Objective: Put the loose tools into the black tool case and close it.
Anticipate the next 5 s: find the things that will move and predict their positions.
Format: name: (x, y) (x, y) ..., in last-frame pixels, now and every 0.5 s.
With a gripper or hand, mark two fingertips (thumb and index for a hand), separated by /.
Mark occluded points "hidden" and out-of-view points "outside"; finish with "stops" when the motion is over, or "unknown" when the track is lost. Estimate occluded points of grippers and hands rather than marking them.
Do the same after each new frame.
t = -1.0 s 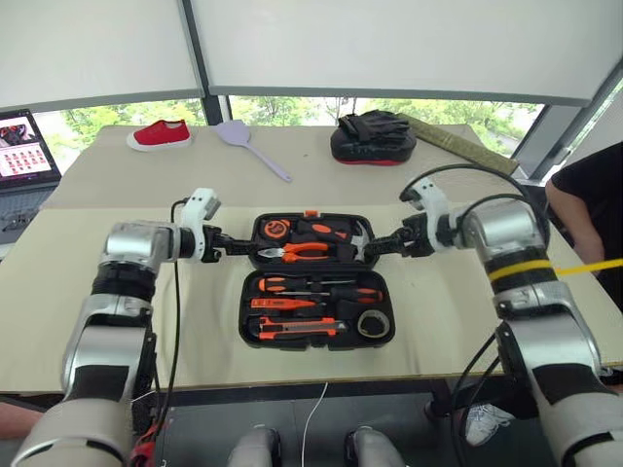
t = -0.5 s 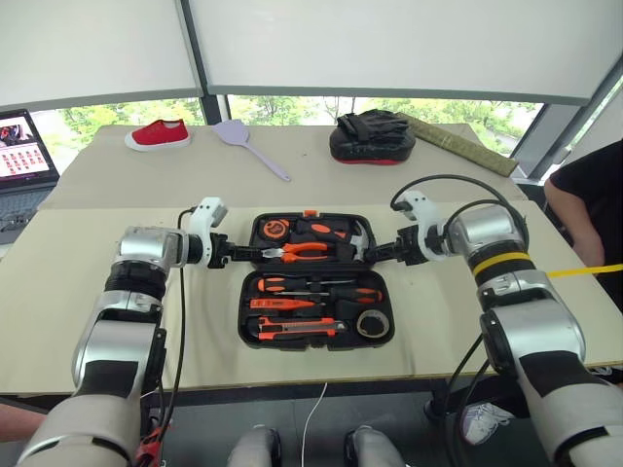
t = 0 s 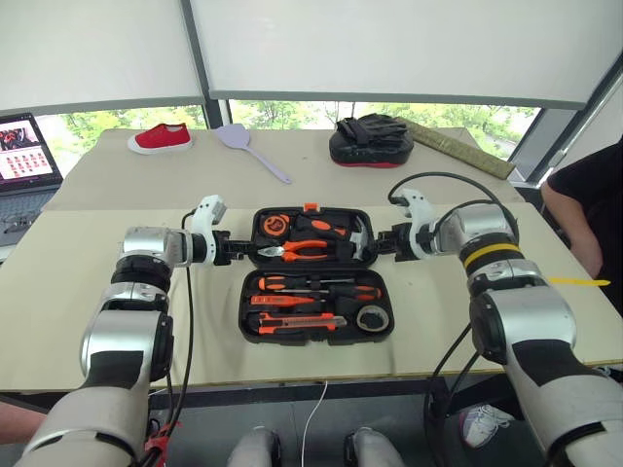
black tool case: (315, 277) (315, 271) (320, 303) (324, 303) (325, 299) (326, 292) (327, 285) (325, 286) (323, 287) stops
left gripper: (263, 246)/(261, 251) (247, 246)/(247, 252) (212, 277)/(234, 301) (248, 253)/(252, 259) (282, 260)/(283, 263) (312, 269)/(312, 272) (342, 278)/(342, 280) (341, 282)/(341, 284) (340, 283)/(340, 286) (336, 280)/(336, 283) (343, 285)/(343, 288)
right gripper: (364, 246)/(366, 251) (378, 246)/(379, 252) (409, 268)/(398, 291) (388, 347)/(386, 353) (374, 348)/(373, 351) (375, 328)/(375, 331) (377, 307)/(376, 310) (361, 315)/(360, 318) (350, 318)/(349, 321) (347, 308)/(347, 311) (345, 290)/(345, 294)
human hand: outside (585, 393)/(590, 410) outside outside outside outside outside (574, 408)/(576, 421) (573, 408)/(578, 422) (567, 399)/(570, 413) (570, 406)/(577, 419)

